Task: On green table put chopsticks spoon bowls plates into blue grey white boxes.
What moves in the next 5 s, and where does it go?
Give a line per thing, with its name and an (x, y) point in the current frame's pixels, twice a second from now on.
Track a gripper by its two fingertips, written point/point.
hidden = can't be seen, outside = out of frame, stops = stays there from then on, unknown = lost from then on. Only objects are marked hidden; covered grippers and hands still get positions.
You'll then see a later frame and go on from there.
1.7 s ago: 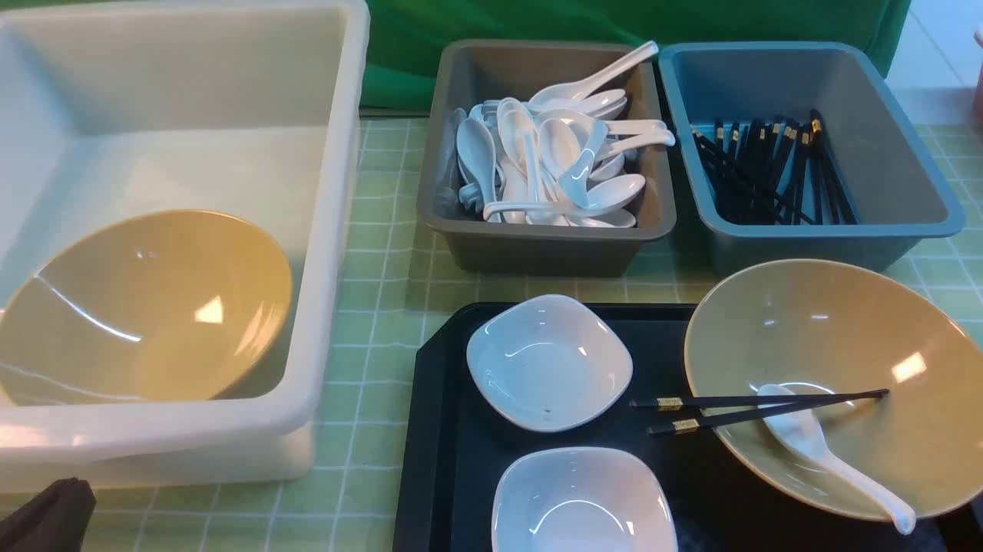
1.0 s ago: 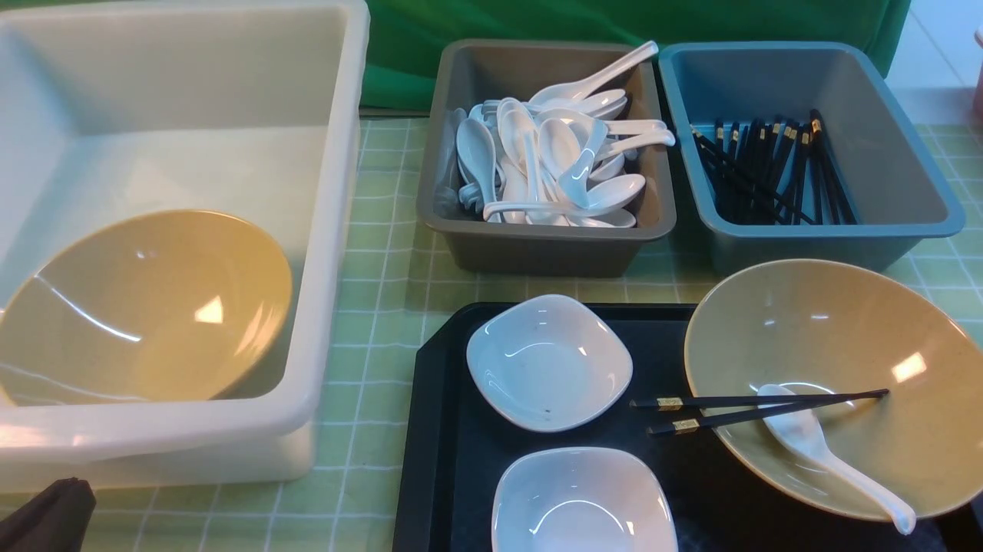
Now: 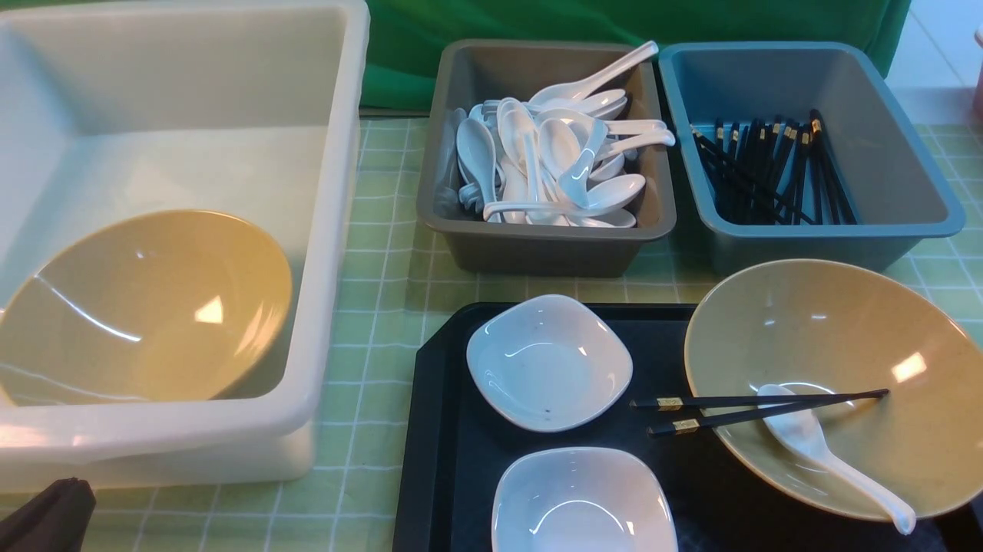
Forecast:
black chopstick with gold band: (759, 400) (759, 400) (759, 400) (759, 400) (759, 400) (759, 400) (759, 400) (759, 400) (755, 391) (751, 379) (749, 369)
black chopstick with gold band: (766, 412) (766, 412) (766, 412) (766, 412) (766, 412) (766, 412) (766, 412) (766, 412) (761, 399) (756, 385) (752, 375)
robot's left gripper: (75, 496)/(75, 496) (41, 438)/(41, 438) outside outside (26, 263)/(26, 263) (328, 461)/(328, 461) (404, 399)/(404, 399) (396, 358)/(396, 358) (390, 338)/(390, 338) stops
robot's right gripper: outside outside outside outside outside (841, 346)/(856, 319) (799, 361)/(800, 329) (793, 381)/(790, 346) (772, 394)/(768, 354) (758, 378)/(756, 360) (749, 372)/(748, 358)

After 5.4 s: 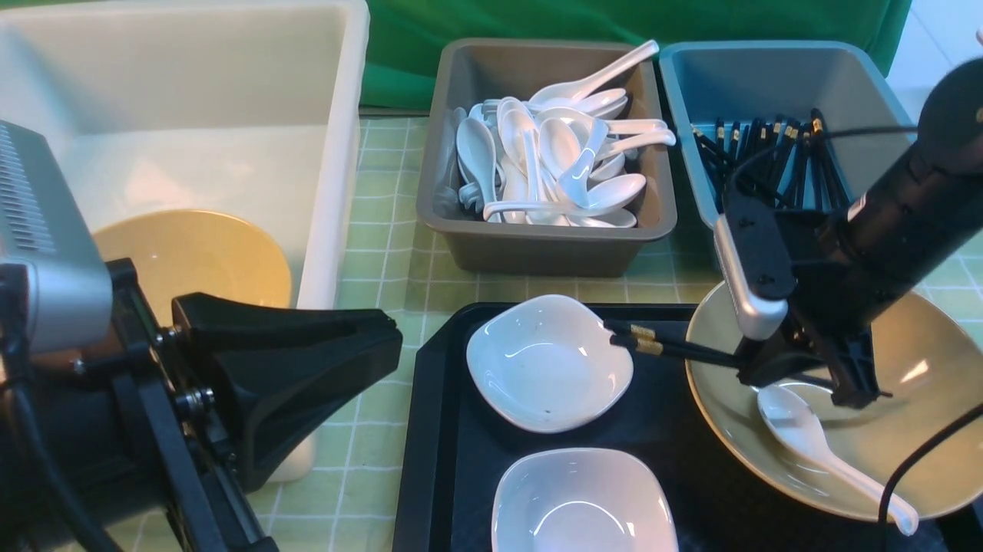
black chopstick with gold band: (746, 360) (753, 280) (797, 83) (800, 108) (766, 172) stops
black chopstick with gold band: (750, 366) (756, 286) (799, 88) (802, 111) (760, 173) stops
white soup spoon: (826, 452) (826, 452) (826, 452) (826, 452) (826, 452) (826, 452) (829, 453) (818, 409) (706, 192) (576, 111) (567, 159)
robot's left gripper: (390, 338)/(390, 338) (388, 331)/(388, 331) (393, 252)/(393, 252) (398, 254)/(398, 254) (408, 263)/(408, 263) (442, 212)/(442, 212) (417, 271)/(417, 271) (416, 269)/(416, 269) (416, 246)/(416, 246) (437, 265)/(437, 265) (454, 311)/(469, 319)
robot's right gripper: (748, 356)/(746, 341) (743, 304)/(742, 291) (813, 6)/(825, 6) (796, 97)/(808, 106) (780, 61)/(822, 68) (786, 227)/(833, 202) (822, 459)/(873, 434) (819, 461)/(834, 454) (667, 139)/(682, 137) (571, 93)/(595, 91) outside

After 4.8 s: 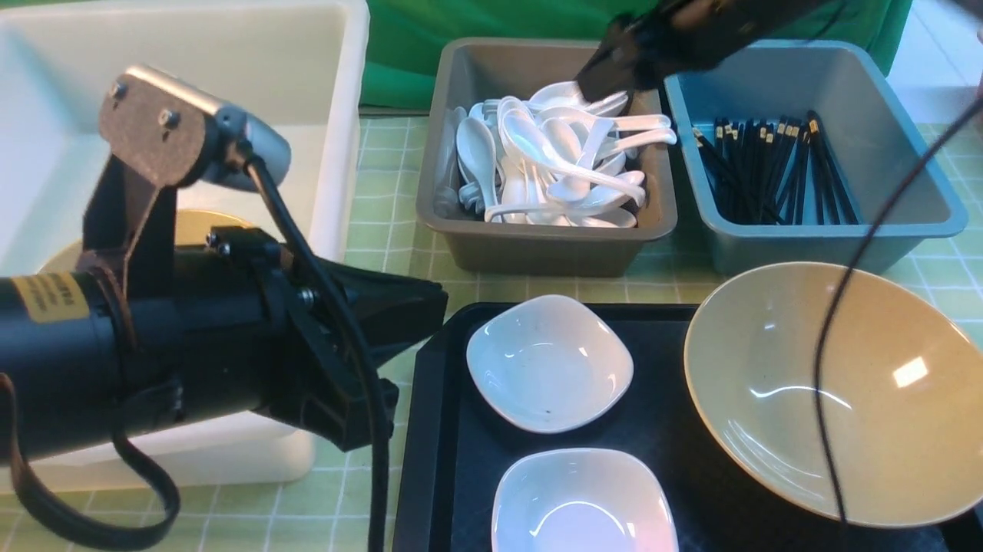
large tan bowl: (840, 394) (840, 394) (840, 394) (840, 416) (716, 209) (454, 194) (165, 241) (131, 283) (140, 301) stops
robot's left gripper: (434, 304)/(437, 306) (537, 328)/(581, 348) (651, 318)/(713, 329) (729, 362)/(738, 365) (618, 177)/(620, 177) (47, 102)/(49, 101) outside outside outside (359, 247)/(430, 240) (491, 315)/(539, 340)
robot's right gripper: (598, 57)/(644, 47) (763, 44)/(811, 10) outside outside (965, 185)/(968, 181) (539, 117)/(541, 114) (450, 141)/(453, 136) (458, 136)/(462, 131) (523, 75)/(527, 68) (734, 249)/(738, 240) (759, 270)/(764, 257)

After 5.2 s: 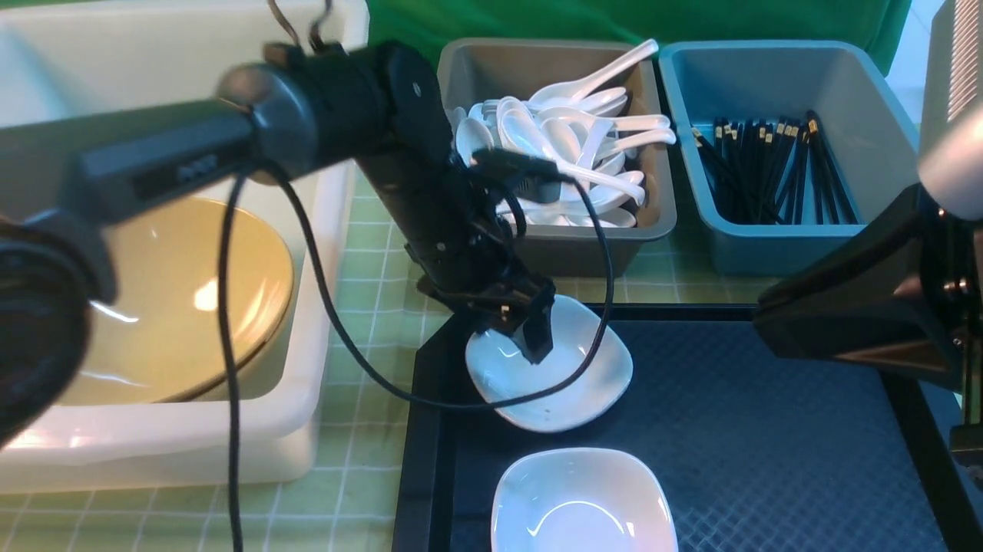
small white square dish: (548, 363) (533, 342) (540, 343) (546, 345) (566, 348) (505, 278) (100, 220) hidden (0, 319) hidden (0, 330)
robot's left gripper: (495, 328)/(540, 353) (505, 358)/(525, 369) (497, 320)/(524, 331) (476, 345)/(523, 348) (514, 347)/(518, 348) (478, 230)/(480, 230) (29, 198)/(31, 196) outside outside outside outside
robot's right gripper: (759, 272)/(765, 258) (761, 281)/(767, 266) (760, 282)/(768, 264) (760, 282)/(768, 263) (759, 284)/(768, 261) (747, 275)/(756, 250) (560, 205)/(571, 183) (364, 145)/(375, 121) (364, 154)/(375, 128) (366, 177)/(377, 148) (399, 175)/(410, 142)

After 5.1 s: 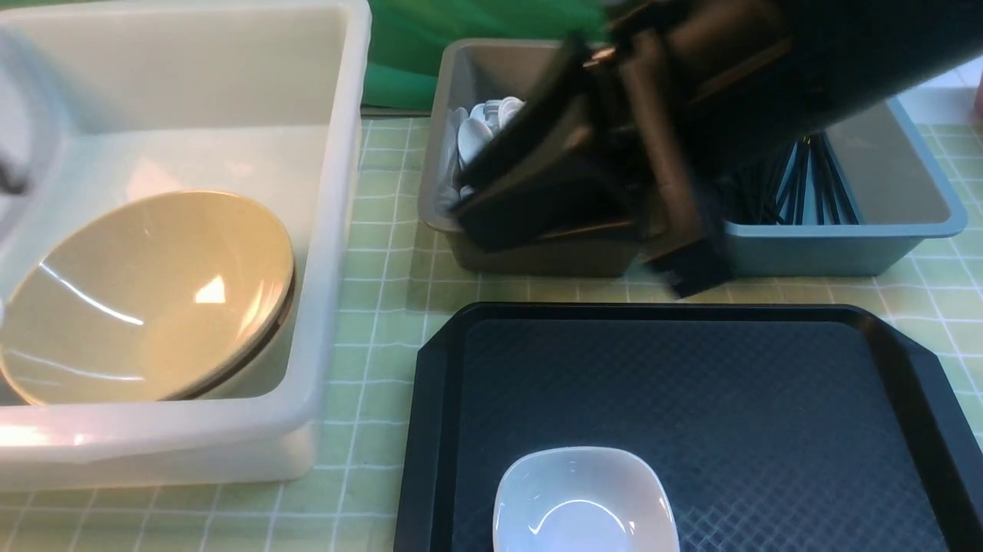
large tan bowl: (146, 302) (146, 302) (146, 302) (146, 302) (146, 302) (149, 302) (159, 300) (167, 299) stops
small white square dish: (0, 330) hidden hidden hidden hidden (0, 333) (0, 343) (0, 353) (0, 353) hidden hidden
small white square dish: (584, 518) (584, 518) (584, 518) (510, 390) (399, 198) hidden (0, 318) (0, 333) (0, 335) hidden hidden
robot's left gripper: outside/(17, 179) (459, 384)/(513, 408) (523, 457)/(560, 489) (527, 439)/(529, 440) (19, 118)/(21, 118) outside outside outside outside (123, 170)/(197, 154) (420, 294)/(446, 306)
robot's right gripper: (464, 161)/(475, 127) (733, 202)/(746, 157) (787, 262)/(795, 212) (790, 266)/(797, 214) (649, 155)/(663, 112) (478, 125)/(490, 82) (398, 180)/(407, 127) (398, 178)/(408, 127) (425, 212)/(434, 163) (596, 127)/(615, 84) (974, 118)/outside

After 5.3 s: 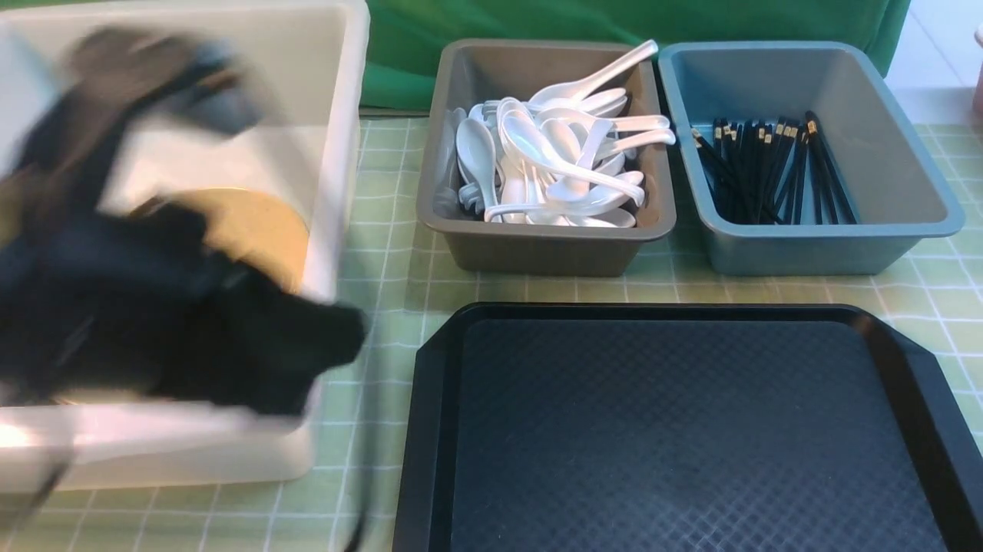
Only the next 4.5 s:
robot's left gripper: (349, 340)/(349, 340) (254, 386)/(254, 386) (264, 413)/(264, 413) (18, 406)/(18, 406) (72, 498)/(72, 498) (58, 497)/(58, 497) stops

